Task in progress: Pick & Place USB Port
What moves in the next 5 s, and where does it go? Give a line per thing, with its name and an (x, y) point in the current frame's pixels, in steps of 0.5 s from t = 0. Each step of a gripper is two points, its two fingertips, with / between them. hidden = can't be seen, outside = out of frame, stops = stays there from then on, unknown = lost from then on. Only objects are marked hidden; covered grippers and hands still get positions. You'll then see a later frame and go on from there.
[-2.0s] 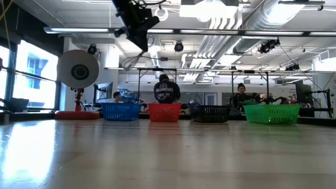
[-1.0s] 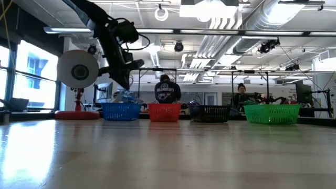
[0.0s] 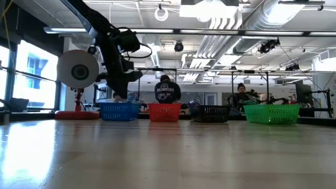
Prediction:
robot's left gripper: (124, 97)/(125, 97) (126, 96)/(132, 96) (147, 70)/(153, 65) (129, 34)/(129, 33) outside outside (86, 10)/(86, 10) (83, 18)/(83, 18) (81, 21)/(81, 21) (78, 21)/(78, 21) (78, 36)/(78, 36)
robot's right gripper: outside outside outside outside outside outside outside outside outside (301, 0)/(301, 0) (284, 3)/(284, 3)

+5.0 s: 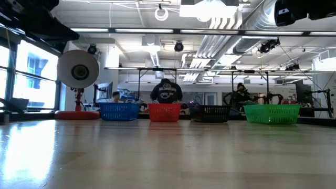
robot's left gripper: (78, 36)/(78, 36) (76, 50)/(76, 50) (75, 51)/(75, 51) (74, 49)/(74, 49) (72, 39)/(72, 39) (71, 39)/(71, 39) (72, 39)/(72, 39) (71, 34)/(71, 34) (72, 58)/(72, 58) (71, 60)/(71, 60) (70, 60)/(70, 60)
robot's right gripper: (284, 3)/(284, 3) (281, 3)/(281, 3) (280, 3)/(280, 3) outside outside (275, 8)/(275, 8) (268, 36)/(268, 36) (264, 44)/(264, 44) stops

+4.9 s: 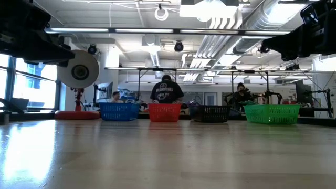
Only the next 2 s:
robot's left gripper: (71, 60)/(71, 60) (70, 34)/(70, 34) stops

